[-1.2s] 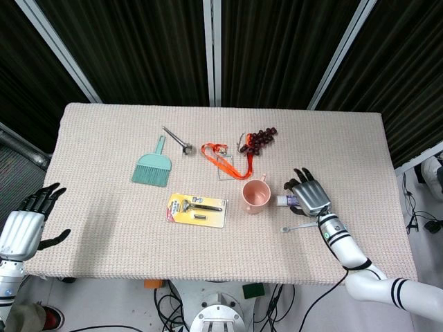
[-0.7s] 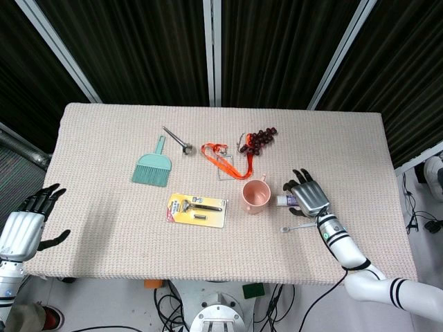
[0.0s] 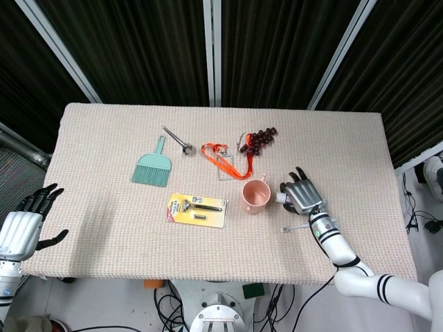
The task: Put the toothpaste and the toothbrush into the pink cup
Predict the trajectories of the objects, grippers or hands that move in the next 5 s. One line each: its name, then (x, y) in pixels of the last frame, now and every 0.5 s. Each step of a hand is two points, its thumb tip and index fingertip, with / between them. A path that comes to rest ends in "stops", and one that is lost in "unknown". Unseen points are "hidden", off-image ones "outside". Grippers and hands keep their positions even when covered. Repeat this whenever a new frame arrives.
purple toothpaste tube: (293, 200) (297, 185) (278, 172) (250, 182) (247, 192) (246, 198) (249, 199) stops
left hand: (67, 231)/(63, 190) (67, 231)/(63, 190) (66, 231)/(62, 190) (63, 232)/(59, 191) (61, 232)/(55, 192) (60, 232)/(54, 192) (61, 232)/(55, 191) (63, 232)/(58, 190) stops
right hand: (284, 205)/(282, 190) (289, 189)/(290, 173) (270, 176)/(274, 157) (245, 185)/(249, 167) (241, 196)/(244, 179) (241, 202)/(243, 185) (243, 202)/(245, 185) (252, 200)/(253, 174) (282, 202)/(282, 173) (306, 219)/(302, 196) (310, 233)/(305, 218)

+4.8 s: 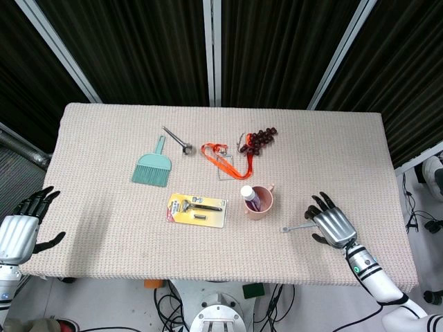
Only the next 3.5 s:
grey toothbrush: (309, 225) (309, 225) (309, 224) (313, 208) (285, 194) (261, 195) (271, 199) (271, 197)
right hand: (313, 235)/(306, 216) (306, 230)/(304, 219) (303, 228)/(302, 221) (306, 210)/(307, 203) (281, 196)/(281, 184) (258, 193)/(258, 178) (277, 205)/(293, 158) (359, 238)/(367, 196)

